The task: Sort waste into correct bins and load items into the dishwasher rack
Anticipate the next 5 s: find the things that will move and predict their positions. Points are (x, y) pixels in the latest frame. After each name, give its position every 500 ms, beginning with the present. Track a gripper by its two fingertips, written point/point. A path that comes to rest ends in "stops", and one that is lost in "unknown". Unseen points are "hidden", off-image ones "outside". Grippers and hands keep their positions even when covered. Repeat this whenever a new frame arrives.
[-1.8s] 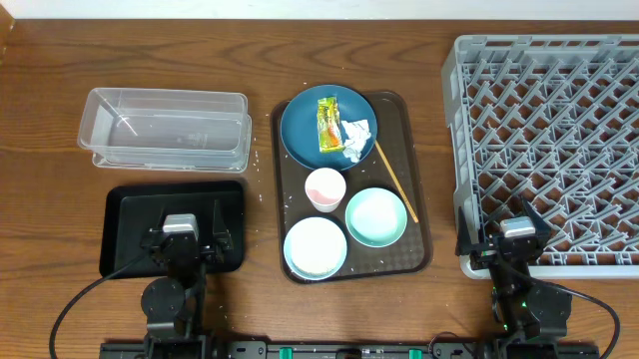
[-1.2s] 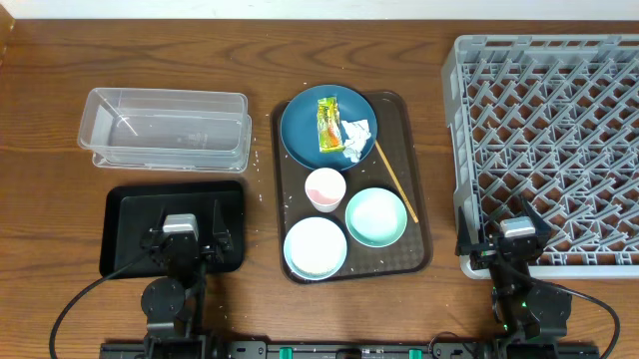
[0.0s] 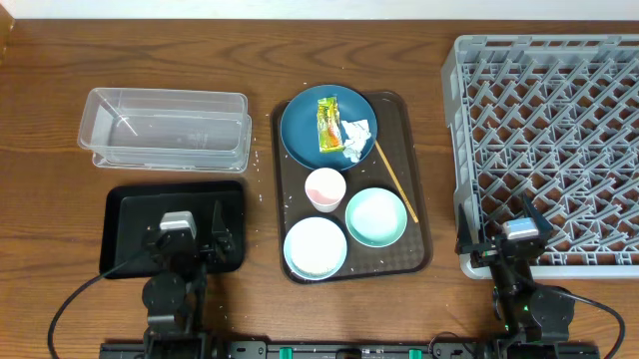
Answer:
yellow snack wrapper: (329, 125) (329, 125) (329, 125) (329, 125) (329, 125) (329, 125) (329, 125) (329, 125) (328, 125) (324, 124) (307, 110)
left gripper: (160, 206)/(218, 201) (200, 190)/(228, 208) (233, 177)/(236, 214) (239, 151)/(241, 186) (282, 97)/(281, 132) (336, 89)/(331, 122) (352, 102)/(345, 133) (345, 112)/(337, 139) (336, 124)/(328, 135) (331, 126)/(323, 132) (314, 112)/(307, 119)
right gripper: (460, 204)/(523, 195) (469, 204)/(497, 175) (474, 201)/(474, 156) (467, 194)/(465, 150) stops

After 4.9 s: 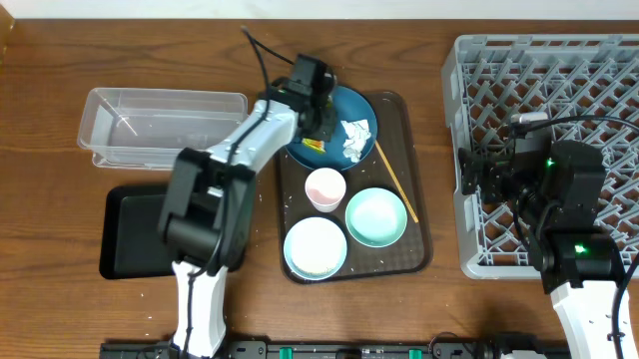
yellow snack wrapper: (321, 123) (257, 97) (203, 127) (202, 136) stops
crumpled white napkin: (355, 139) (355, 139) (355, 139) (355, 139) (355, 139) (355, 139) (355, 139) (356, 138) hidden hidden (203, 121)
left gripper: (329, 125)/(321, 131) (262, 93)/(258, 101) (205, 108)/(203, 118) (253, 86)/(254, 116) (333, 105)/(325, 135) (361, 126)/(349, 158) (363, 131)/(351, 159) (362, 138)/(355, 151) (328, 121)/(324, 130) (285, 97)/(283, 107) (223, 98)/(223, 117)

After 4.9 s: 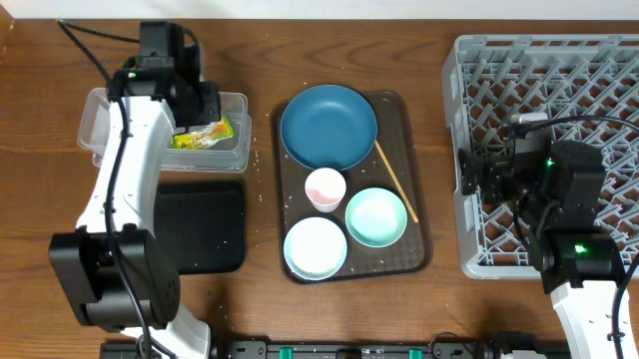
crumpled white napkin: (202, 120) (211, 128) (220, 137) (222, 139) (222, 139) (222, 139) hidden hidden hidden hidden (222, 139)
pale pink cup: (326, 189) (326, 189) (326, 189) (325, 190) (323, 191) (323, 194) (318, 189) (327, 164) (356, 107) (365, 127) (397, 139)
left gripper: (217, 96)/(218, 114) (248, 105)/(247, 130) (279, 114)/(276, 145) (318, 161)/(309, 187) (314, 181)/(302, 196) (312, 185)/(302, 192) (306, 180)/(297, 188) (310, 156)/(304, 164) (332, 103)/(329, 111) (341, 121)/(338, 128) (374, 139)/(371, 147)
right gripper: (464, 192)/(460, 150) (464, 192)/(460, 150) (464, 192)/(460, 150) (464, 192)/(460, 150) (464, 192)/(460, 150) (464, 192)/(460, 149) (464, 192)/(461, 148) (447, 181)/(454, 139) (402, 154)/(436, 117) (396, 166)/(409, 117) (394, 163)/(408, 111)

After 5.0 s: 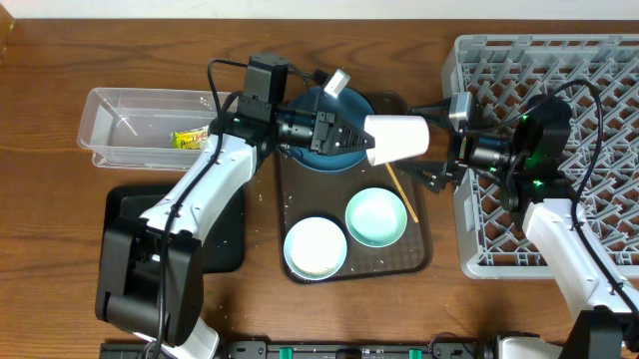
pale pink cup: (396, 139) (397, 141) (395, 144) (402, 136) (460, 114) (574, 102) hidden hidden hidden (637, 188) (637, 188)
left gripper: (374, 139)/(371, 147) (374, 138)/(371, 146) (373, 137)/(371, 146) (364, 128)/(359, 145) (299, 139)/(298, 160) (269, 121)/(272, 160) (269, 121)/(272, 160) (269, 121)/(272, 161) stops
right gripper: (394, 164)/(408, 111) (396, 163)/(406, 115) (398, 165)/(405, 123) (402, 152)/(416, 121) (454, 125)/(478, 105) (557, 120)/(584, 98) outside outside outside outside (480, 124)/(485, 102)

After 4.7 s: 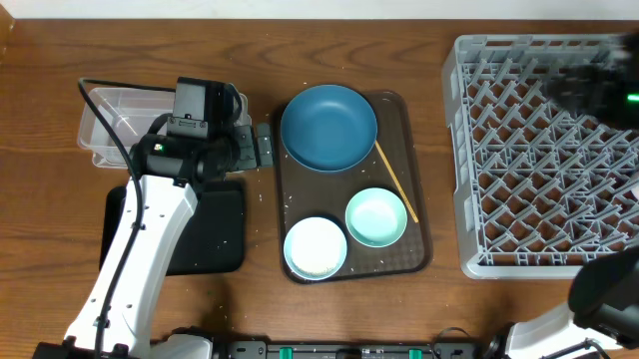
mint green bowl: (375, 217) (375, 217) (375, 217) (377, 214) (428, 128) hidden hidden hidden hidden hidden hidden
left gripper: (270, 125)/(273, 165) (270, 127)/(273, 166) (270, 128)/(273, 166) (271, 129)/(274, 167) (271, 129)/(274, 167) (271, 129)/(274, 167) (271, 129)/(274, 167) (271, 129)/(274, 167) (271, 129)/(274, 167) (271, 129)/(274, 167) (291, 141)/(292, 177)
right gripper: (546, 94)/(554, 74) (421, 150)/(425, 127) (403, 190)/(413, 189) (397, 206)/(408, 212) (446, 135)/(456, 137) outside outside outside outside (584, 112)/(589, 85) (534, 128)/(538, 95)

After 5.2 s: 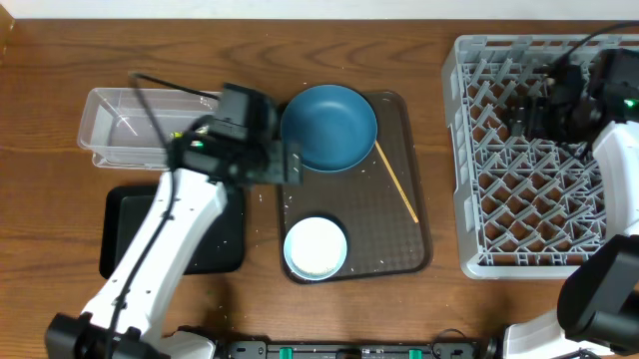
light blue bowl: (316, 248) (316, 248) (316, 248) (316, 234) (291, 218) (252, 200) (218, 186) (205, 186) (199, 186) stops
white rice: (316, 247) (316, 247) (316, 247) (316, 234) (291, 219) (252, 201) (217, 191) (200, 206) (193, 214) stops
left gripper: (301, 147)/(301, 182) (362, 242)/(332, 233) (362, 255)/(334, 245) (352, 249)/(337, 243) (323, 230)/(313, 227) (283, 202)/(273, 203) (244, 180)/(234, 183) (207, 175)/(200, 183) (188, 171)/(183, 181) (181, 168)/(178, 178) (179, 167)/(176, 177)
right gripper: (509, 136)/(512, 100) (495, 132)/(499, 100) stops

